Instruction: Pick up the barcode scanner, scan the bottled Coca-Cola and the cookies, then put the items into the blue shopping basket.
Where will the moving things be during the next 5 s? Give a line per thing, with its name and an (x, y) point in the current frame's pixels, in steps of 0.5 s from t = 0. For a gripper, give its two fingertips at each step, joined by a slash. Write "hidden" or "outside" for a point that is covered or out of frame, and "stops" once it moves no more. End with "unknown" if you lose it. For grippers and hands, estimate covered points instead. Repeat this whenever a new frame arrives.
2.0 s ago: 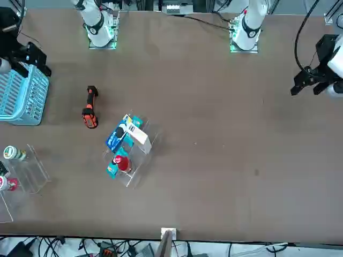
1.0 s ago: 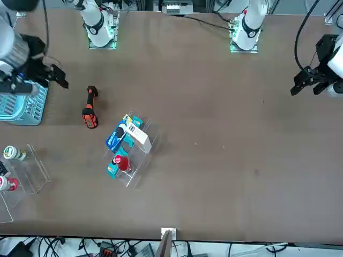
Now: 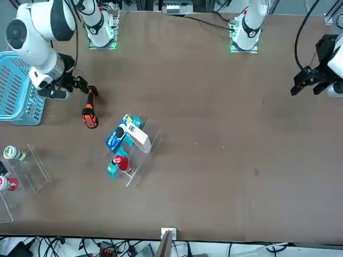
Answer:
orange and black barcode scanner: (90, 108) (90, 108) (90, 108) (90, 108) (90, 108) (90, 108) (89, 109) (85, 108) (77, 107) (79, 104) (86, 105)
left gripper: (88, 93)/(72, 92) (91, 94)/(76, 93) (94, 95)/(80, 95) (95, 99)/(82, 98) (96, 102)/(84, 100) (96, 104)/(86, 103) (95, 105)/(86, 104) (91, 104)/(82, 103) (84, 102)/(74, 101) (86, 100)/(76, 98) (93, 100)/(83, 99)

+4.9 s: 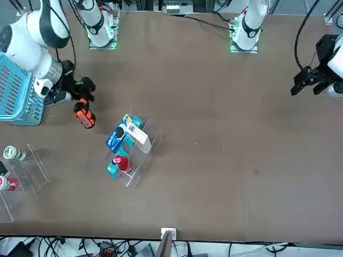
orange and black barcode scanner: (85, 104) (89, 109) (96, 113) (103, 117) (109, 120) (111, 123) (109, 127) (110, 128) (111, 127) stops
left gripper: (92, 100)/(81, 98) (97, 102)/(87, 101) (103, 107)/(94, 105) (108, 111)/(101, 110) (114, 115)/(108, 114) (115, 117)/(108, 116) (114, 122)/(108, 120) (115, 123)/(109, 121) (117, 123)/(110, 120) (118, 122)/(112, 120) (119, 120)/(113, 118)

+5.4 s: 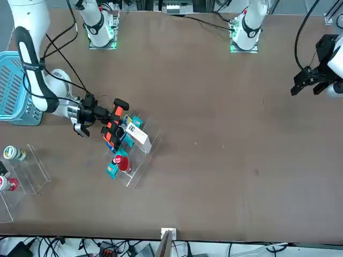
orange and black barcode scanner: (114, 125) (116, 119) (118, 114) (119, 112) (119, 111) (111, 110) (94, 109) (88, 107) (83, 106) stops
left gripper: (120, 119)/(113, 117) (121, 113)/(114, 112) (123, 108)/(116, 107) (124, 107)/(117, 105) (124, 105)/(117, 104) (116, 104)/(109, 103) (99, 102)/(91, 101) (93, 101)/(85, 101) (88, 101)/(79, 100) stops

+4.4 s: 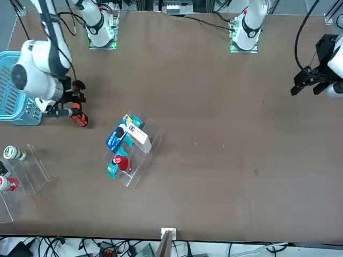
orange and black barcode scanner: (79, 105) (81, 105) (84, 105) (85, 105) (86, 105) (86, 105) (86, 105) (86, 105) hidden hidden hidden
left gripper: (84, 100)/(75, 100) (87, 100)/(78, 100) (89, 100)/(80, 100) (91, 101)/(80, 101) (92, 102)/(78, 101) (87, 102)/(73, 102) (90, 102)/(80, 108) (94, 103)/(91, 115) (113, 115)/(109, 128) (130, 129)/(125, 141) (128, 138)/(126, 151)

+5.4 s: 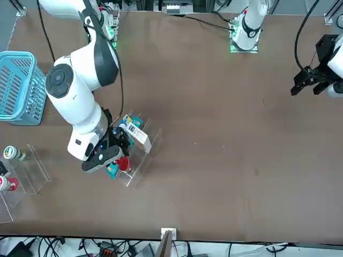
red Coca-Cola bottle: (123, 164) (123, 164) (124, 164) (119, 159) (109, 150) (71, 124) (43, 106) (15, 82) (7, 79) (4, 81) (5, 86)
left gripper: (129, 142)/(126, 156) (127, 149)/(122, 160) (124, 154)/(117, 162) (117, 152)/(111, 158) (106, 144)/(102, 151) (67, 119)/(59, 129) (37, 101)/(29, 111) outside outside outside outside

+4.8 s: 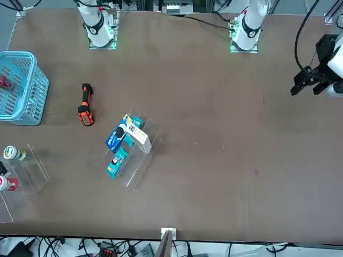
red Coca-Cola bottle: (3, 82) (7, 89) (11, 96) stops
left gripper: outside outside (8, 87)/(1, 96) (10, 91)/(3, 100) (10, 91)/(3, 101) (9, 88)/(1, 102) outside outside (12, 85)/(0, 103) (40, 88)/(24, 108) (81, 91)/(63, 110)

